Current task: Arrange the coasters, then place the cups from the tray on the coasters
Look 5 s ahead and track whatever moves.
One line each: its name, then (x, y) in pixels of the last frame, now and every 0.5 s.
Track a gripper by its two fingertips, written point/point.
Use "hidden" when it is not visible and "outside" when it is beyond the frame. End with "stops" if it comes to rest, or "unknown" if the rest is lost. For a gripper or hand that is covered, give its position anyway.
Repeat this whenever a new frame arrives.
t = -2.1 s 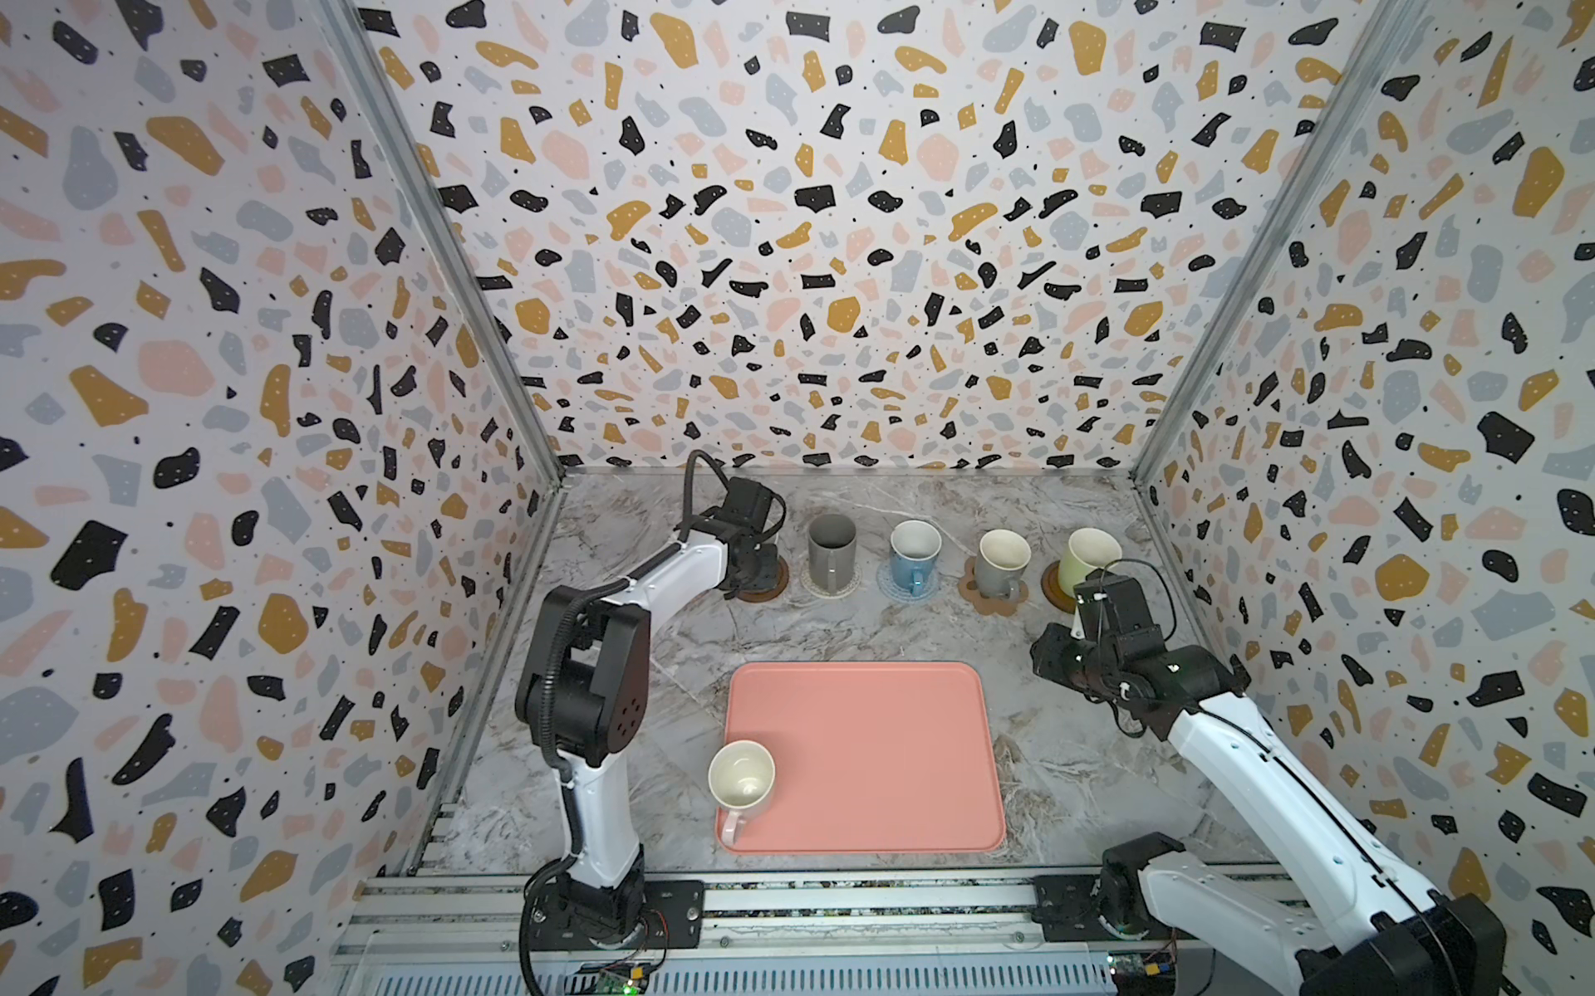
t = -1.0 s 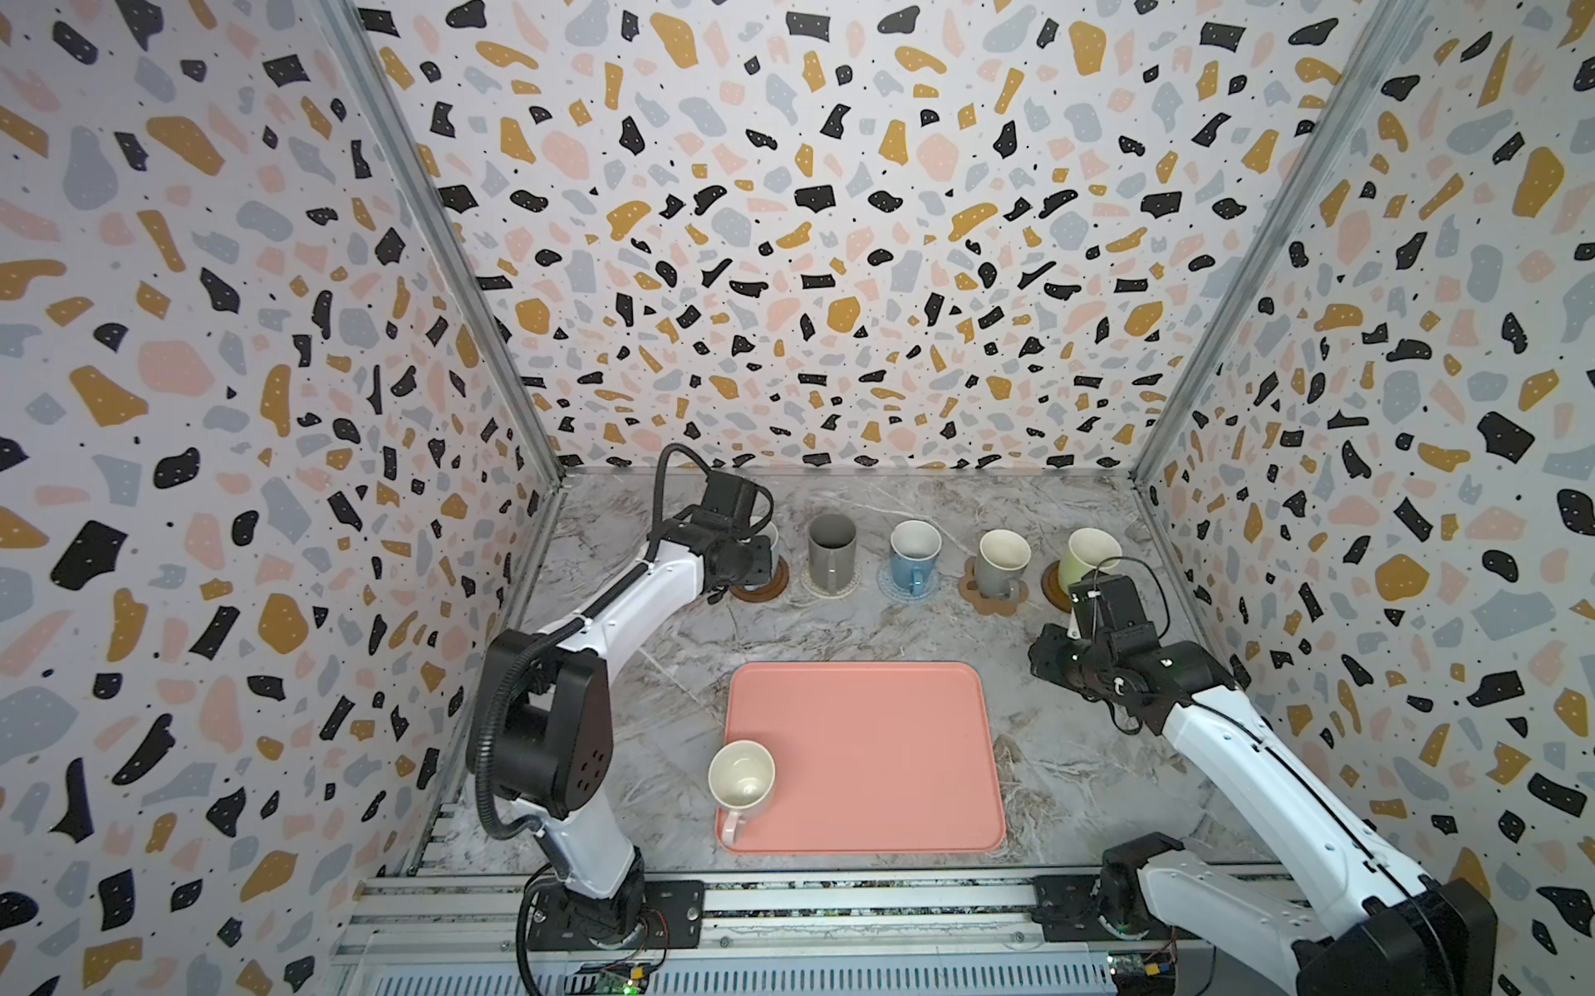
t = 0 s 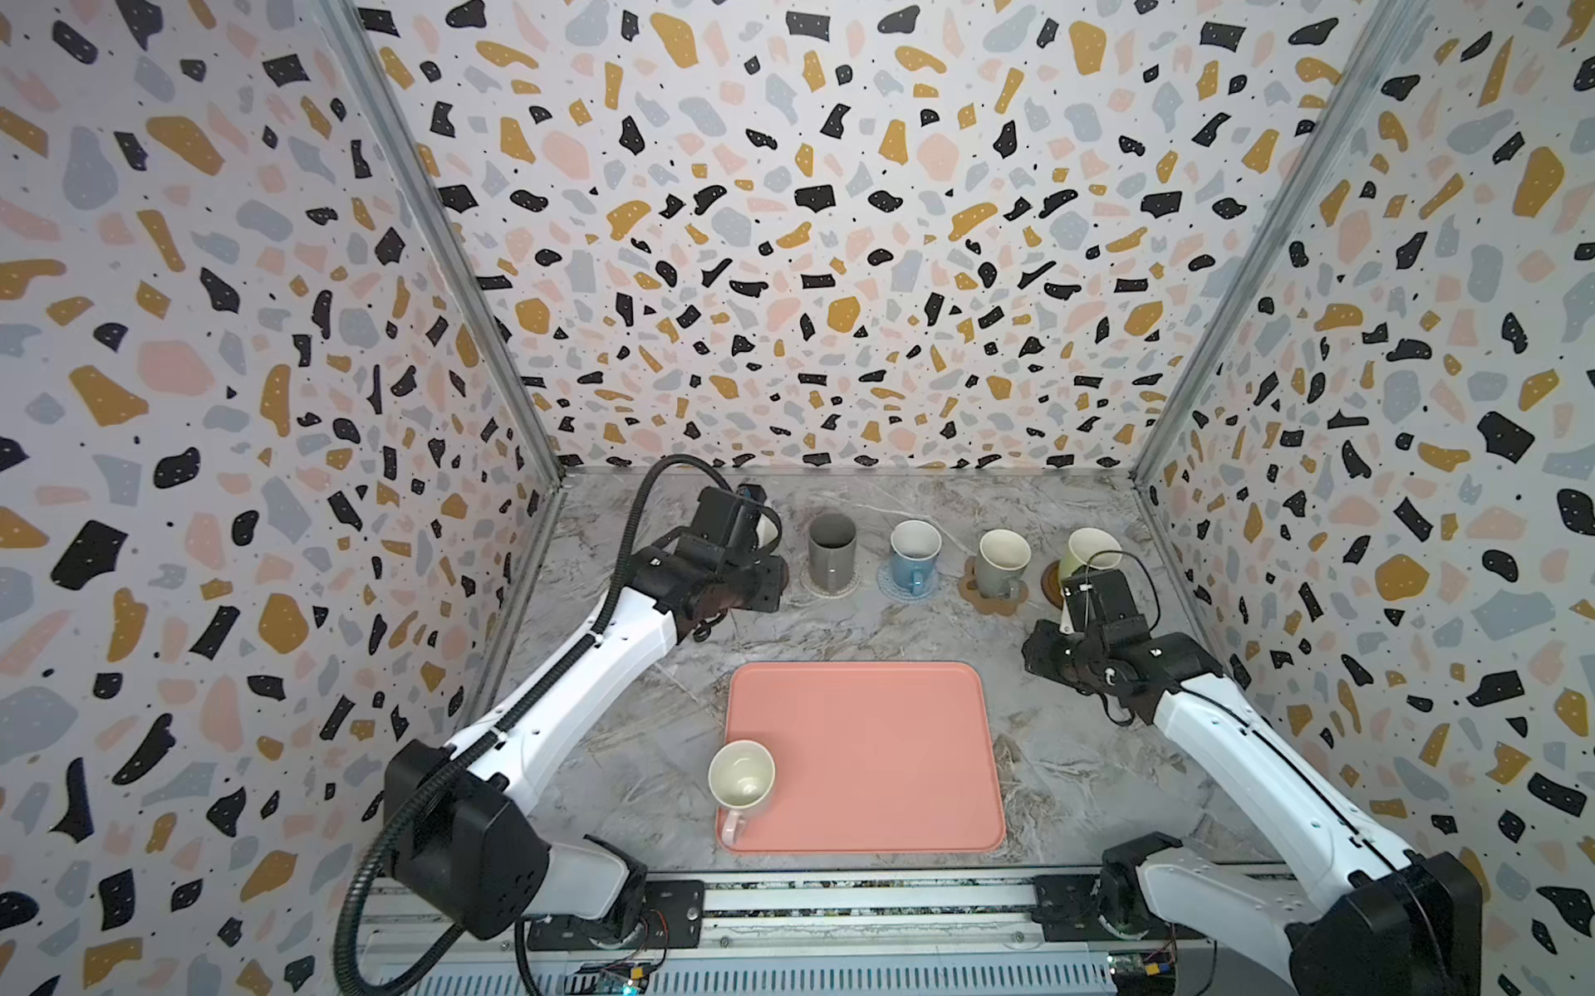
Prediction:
robot's left gripper: (757, 577)/(782, 580) (766, 646)/(794, 653) (719, 746)/(749, 753) (717, 810)/(746, 821) (724, 816)/(753, 827) (725, 817)/(750, 826) (725, 816)/(746, 822) (728, 812)/(744, 817) (735, 800)/(750, 804) (737, 794)/(747, 796) (735, 782)/(744, 784)
robot's right gripper: (1024, 644)/(1045, 653) (1016, 635)/(1037, 642) (1004, 618)/(1024, 624) (1004, 613)/(1025, 619) (1002, 615)/(1024, 621) (1002, 615)/(1024, 621) (1002, 615)/(1024, 621) (1002, 616)/(1023, 622) stops

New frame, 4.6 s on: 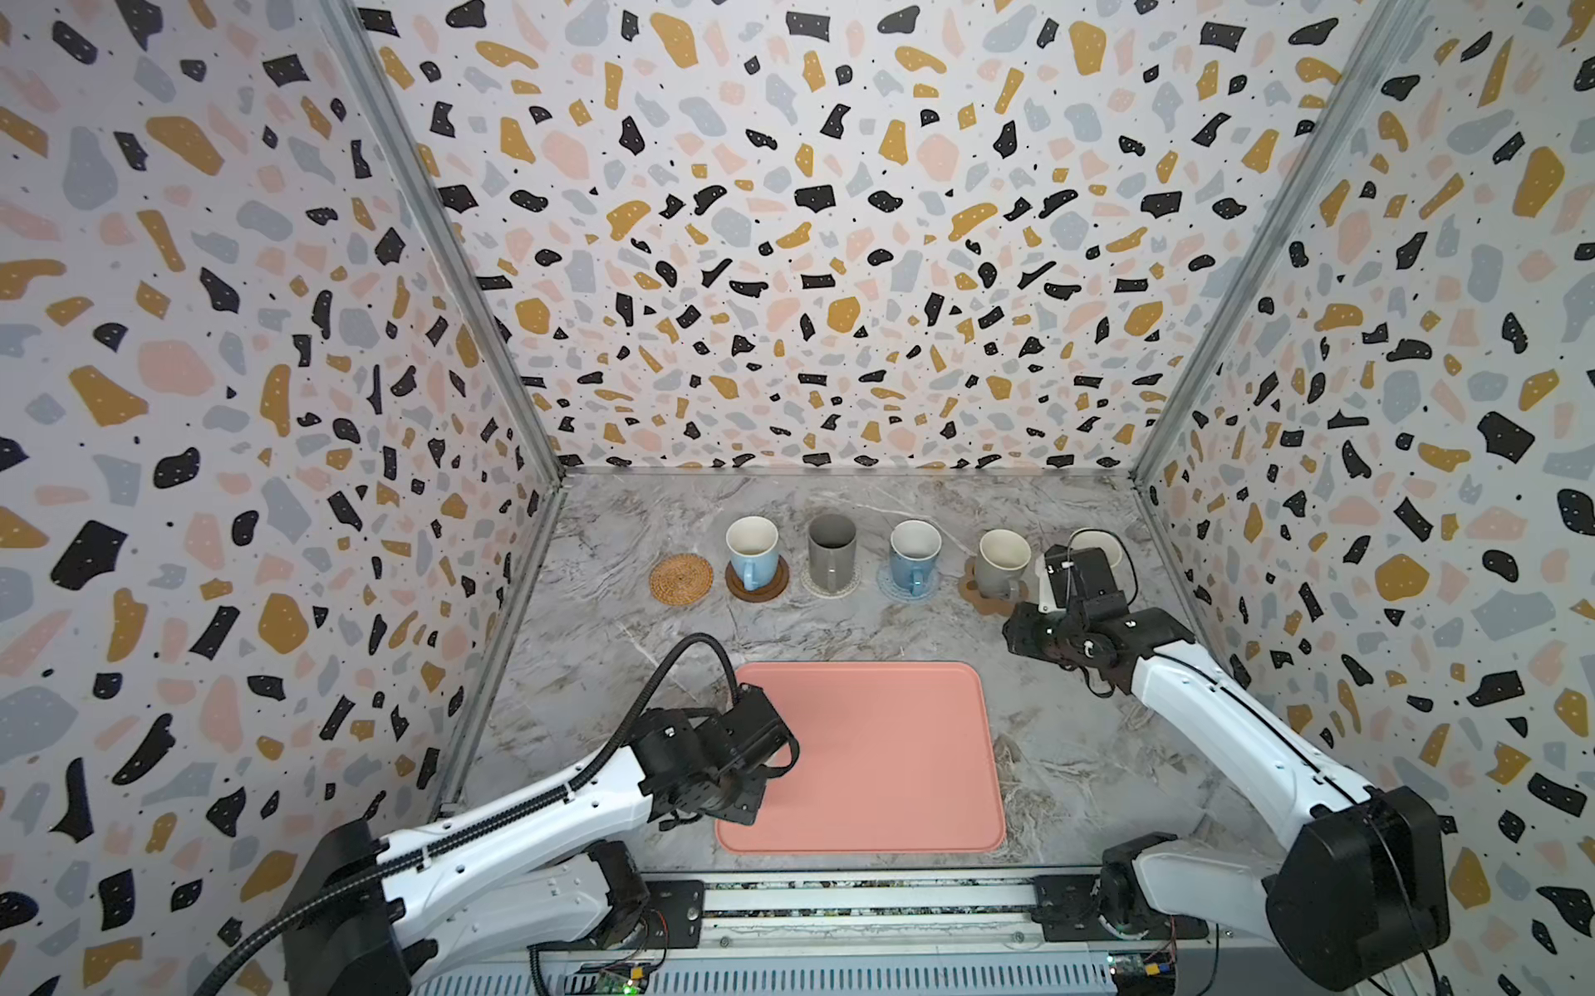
pale pink mug: hidden hidden (755, 710) (760, 695) hidden hidden (701, 566) (687, 553) (679, 553) stops
robot's left gripper: (736, 790)/(745, 792) (737, 779)/(745, 781) (745, 757)/(753, 759) (760, 729)/(769, 730) (742, 672)/(750, 672) (713, 641)/(722, 641) (699, 623)/(707, 623) (685, 590)/(693, 590) (675, 583)/(682, 583) stops

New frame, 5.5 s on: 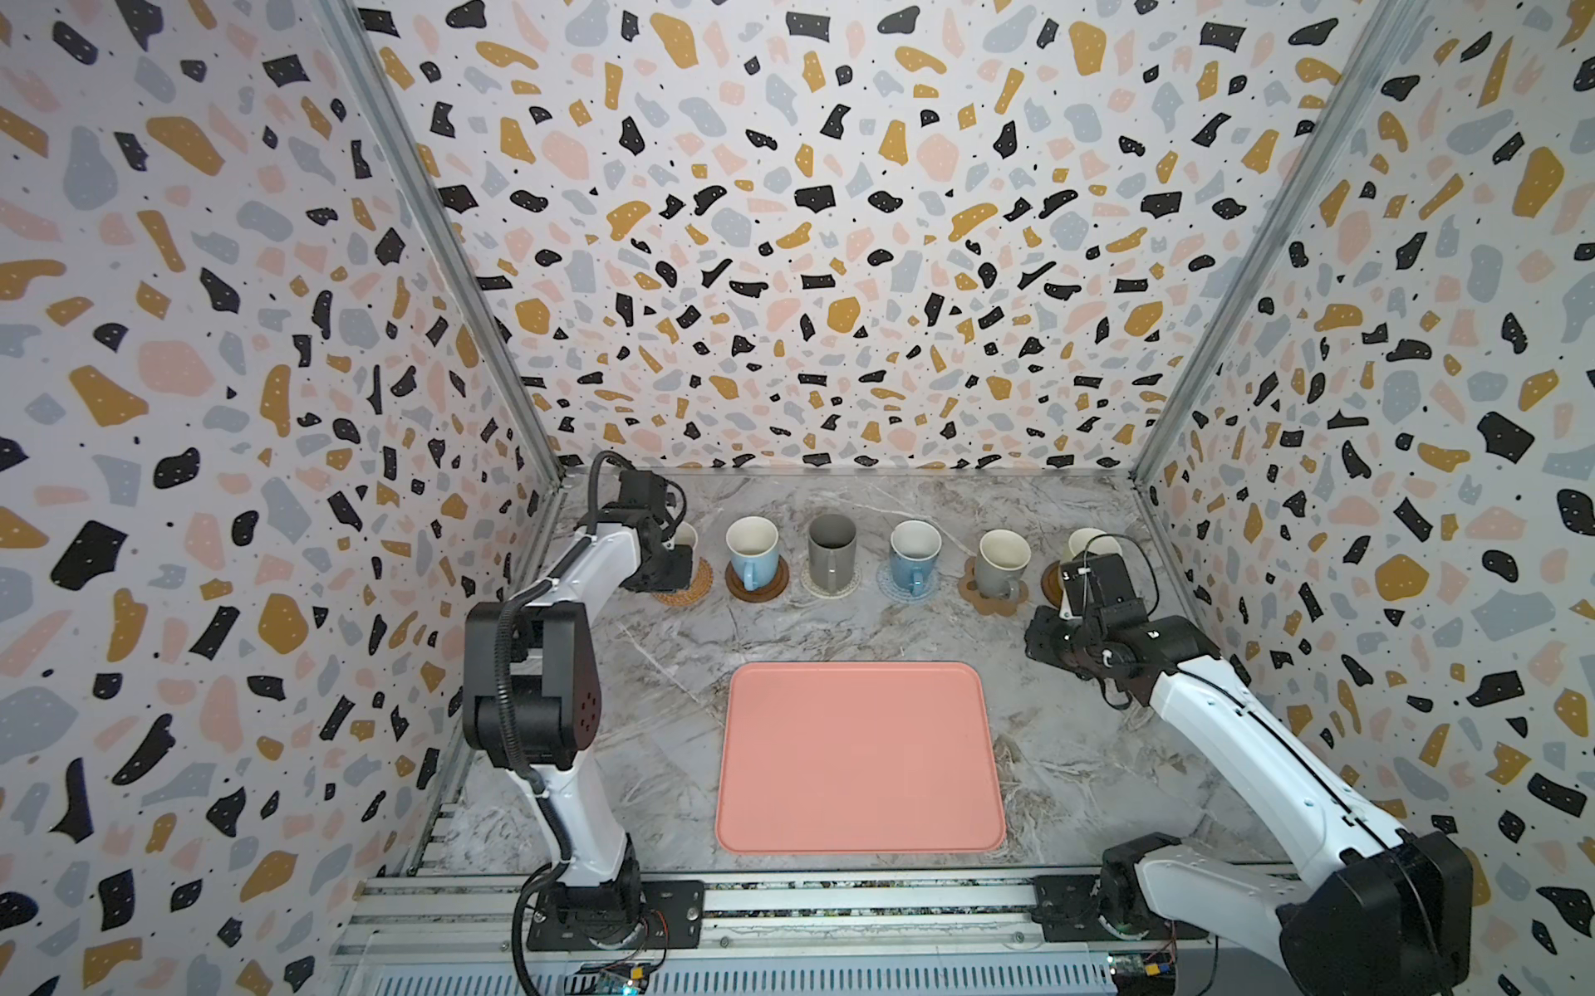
robot's left gripper: (667, 577)/(674, 577) (667, 579)/(674, 579) (659, 576)/(677, 576) (648, 576)/(680, 576) (640, 569)/(699, 569) (623, 590)/(686, 585) (597, 628)/(660, 612) stops
robot's right gripper: (1027, 631)/(1049, 639) (1027, 631)/(1049, 640) (1029, 633)/(1051, 642) (1030, 632)/(1053, 641) (1037, 622)/(1068, 633) (1043, 611)/(1107, 624) (1046, 648)/(1110, 653) (1058, 614)/(1120, 624) (1071, 607)/(1133, 621) stops

